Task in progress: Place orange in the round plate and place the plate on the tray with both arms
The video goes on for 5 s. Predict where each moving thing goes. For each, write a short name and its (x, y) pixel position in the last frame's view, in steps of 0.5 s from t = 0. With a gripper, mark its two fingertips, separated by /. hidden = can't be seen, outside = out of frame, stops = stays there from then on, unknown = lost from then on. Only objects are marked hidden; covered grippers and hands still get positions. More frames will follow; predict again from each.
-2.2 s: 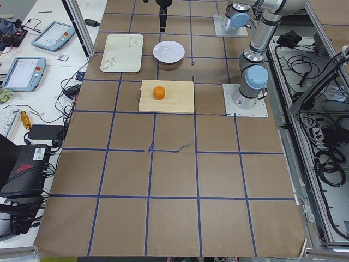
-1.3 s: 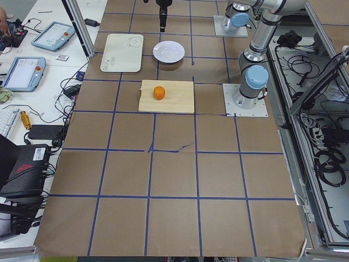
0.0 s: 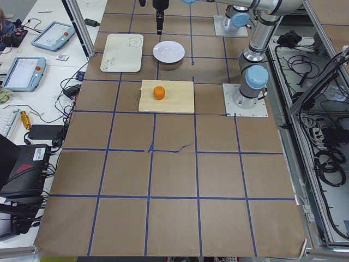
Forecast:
orange: (159, 93) (159, 93) (159, 93) (159, 93) (159, 94) (158, 86) (158, 74) (162, 60) (167, 47) stops
robot's left gripper: (160, 36)/(160, 24) (158, 56)/(157, 45) (162, 86)/(161, 76) (164, 94)/(163, 85) (161, 98)/(161, 89) (160, 99)/(160, 91) (158, 85)/(157, 77) (165, 61)/(162, 53) (172, 51)/(168, 45) (171, 52)/(166, 44) (155, 50)/(151, 41)
robot's right gripper: outside outside outside outside outside outside outside outside outside outside (150, 2)/outside

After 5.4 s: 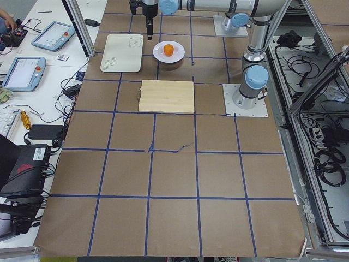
orange: (168, 50) (168, 50) (168, 50) (168, 50) (168, 51) (165, 50) (156, 47) (147, 45) (137, 46) (127, 47) (121, 47)
white round plate: (168, 52) (168, 52) (168, 52) (168, 52) (169, 52) (166, 51) (156, 48) (146, 46) (137, 47) (128, 48) (122, 48)
robot's left gripper: (150, 40)/(149, 30) (153, 30)/(152, 19) (162, 29)/(161, 18) stops
robot's right gripper: (154, 21)/(154, 17) (164, 40)/(164, 37) (170, 46)/(169, 44) (171, 48)/(171, 46) (172, 50)/(172, 49) (171, 50)/(172, 50) (163, 46)/(163, 46) (148, 45)/(148, 45) (129, 48)/(129, 48) (128, 48)/(129, 48) (125, 42)/(129, 39)

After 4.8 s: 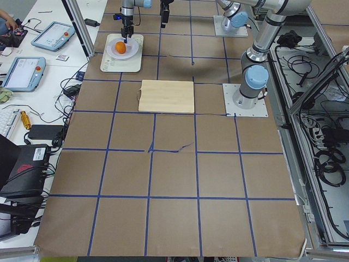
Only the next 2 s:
robot's right gripper: (127, 45)/(130, 44) (123, 34)/(128, 30) (128, 18)/(131, 12) outside outside

